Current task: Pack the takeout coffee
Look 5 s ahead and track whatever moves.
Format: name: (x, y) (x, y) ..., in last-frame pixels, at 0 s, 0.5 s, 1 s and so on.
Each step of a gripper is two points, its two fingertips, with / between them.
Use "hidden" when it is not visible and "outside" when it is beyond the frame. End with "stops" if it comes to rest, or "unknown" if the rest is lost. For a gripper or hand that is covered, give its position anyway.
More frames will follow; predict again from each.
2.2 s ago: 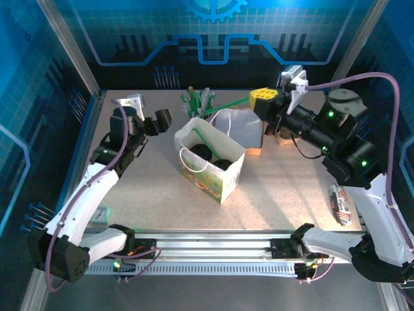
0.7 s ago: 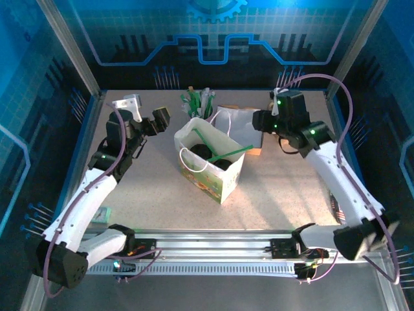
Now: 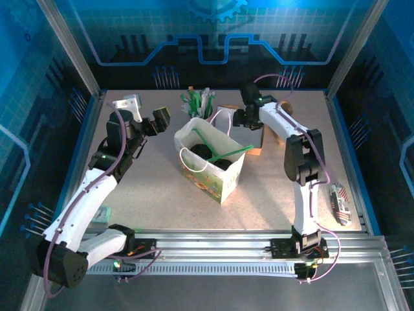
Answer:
white paper napkin: (239, 128) (239, 127) (239, 121) (240, 106) (241, 97) (241, 94) (230, 108) (216, 125) (210, 134) (208, 137) (208, 141)
robot's right gripper: (238, 123)/(251, 125) (237, 129)/(246, 130) (241, 126)/(242, 126) (248, 101)/(249, 102) (271, 85)/(271, 85) (262, 89)/(263, 89) (238, 108)/(238, 108) (225, 121)/(225, 120) (218, 130)/(219, 130) (217, 134)/(217, 134) (217, 141)/(218, 140)

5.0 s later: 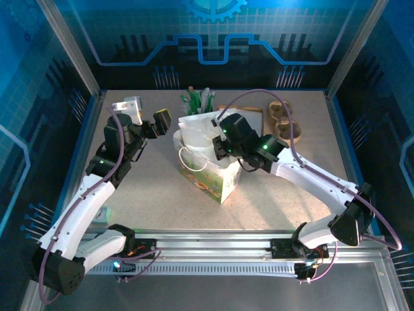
white paper napkin: (208, 141) (208, 142) (208, 144) (209, 146) stops
robot's right gripper: (217, 141)/(218, 140) (217, 144)/(218, 144) (219, 148)/(219, 148) (212, 143)/(221, 139) (204, 129)/(211, 125) (203, 142)/(207, 139) (198, 128)/(209, 120) (205, 121)/(217, 113) (214, 128)/(237, 113) (254, 121)/(281, 114) (271, 133)/(297, 132)

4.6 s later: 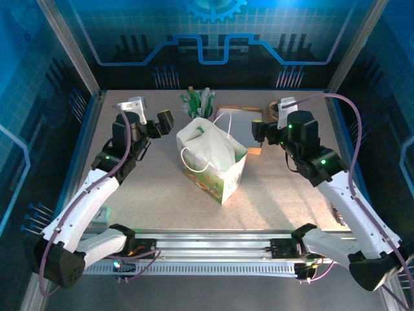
robot's left gripper: (142, 116)/(167, 112) (138, 120)/(162, 114) (137, 131)/(161, 125) (137, 133)/(160, 127) (136, 135)/(160, 129) (134, 138)/(158, 135) (126, 144)/(150, 140) (119, 143)/(142, 137) (127, 145)/(149, 141) (133, 147)/(154, 145) (132, 145)/(154, 143)
robot's right gripper: (258, 121)/(285, 117) (272, 132)/(298, 131) (283, 137)/(307, 139) (278, 143)/(301, 144) (271, 143)/(293, 142) stops

